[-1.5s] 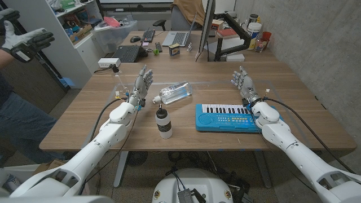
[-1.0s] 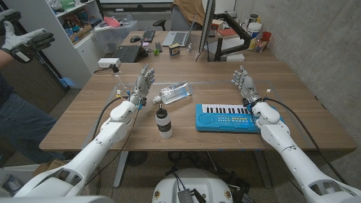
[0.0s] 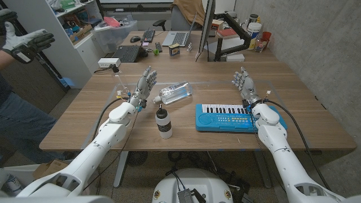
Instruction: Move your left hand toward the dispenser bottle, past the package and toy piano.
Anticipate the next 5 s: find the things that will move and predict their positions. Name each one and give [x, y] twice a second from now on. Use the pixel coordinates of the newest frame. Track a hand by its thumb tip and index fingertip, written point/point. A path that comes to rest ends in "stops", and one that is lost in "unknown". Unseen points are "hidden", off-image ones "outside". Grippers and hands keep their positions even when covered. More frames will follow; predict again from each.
left robot hand: [151, 67]/[156, 72] [150, 66]/[155, 70] [149, 66]/[153, 69] [147, 64]/[152, 68] [146, 63]/[150, 66] [143, 61]/[147, 64] [141, 59]/[144, 61] [140, 58]/[143, 61] [139, 57]/[142, 60] [139, 57]/[140, 58] [138, 56]/[139, 57]
gloved human hand on the left: [0, 7]/[11, 10] [0, 6]/[8, 8] [0, 5]/[6, 7] [0, 4]/[4, 6] [0, 3]/[3, 5] [0, 2]/[2, 4] outside outside outside outside outside

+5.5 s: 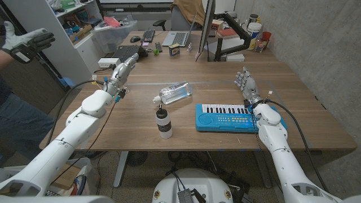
left robot hand: [137, 54]/[137, 55] [136, 52]/[134, 54] [136, 50]/[133, 52] [136, 49]/[131, 50] [136, 48]/[131, 48] [135, 47]/[129, 45] [132, 48]/[126, 43] [129, 48]/[122, 42] [126, 49]/[119, 41] [124, 51]/[116, 41] [122, 52]/[113, 41]

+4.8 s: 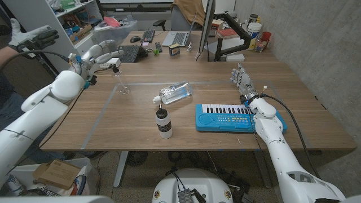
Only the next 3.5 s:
left robot hand: [123, 52]/[114, 41] [121, 52]/[111, 41] [119, 53]/[109, 41] [117, 54]/[107, 42] [120, 55]/[111, 43] [121, 55]/[112, 44] [120, 56]/[111, 46] [121, 58]/[112, 48]

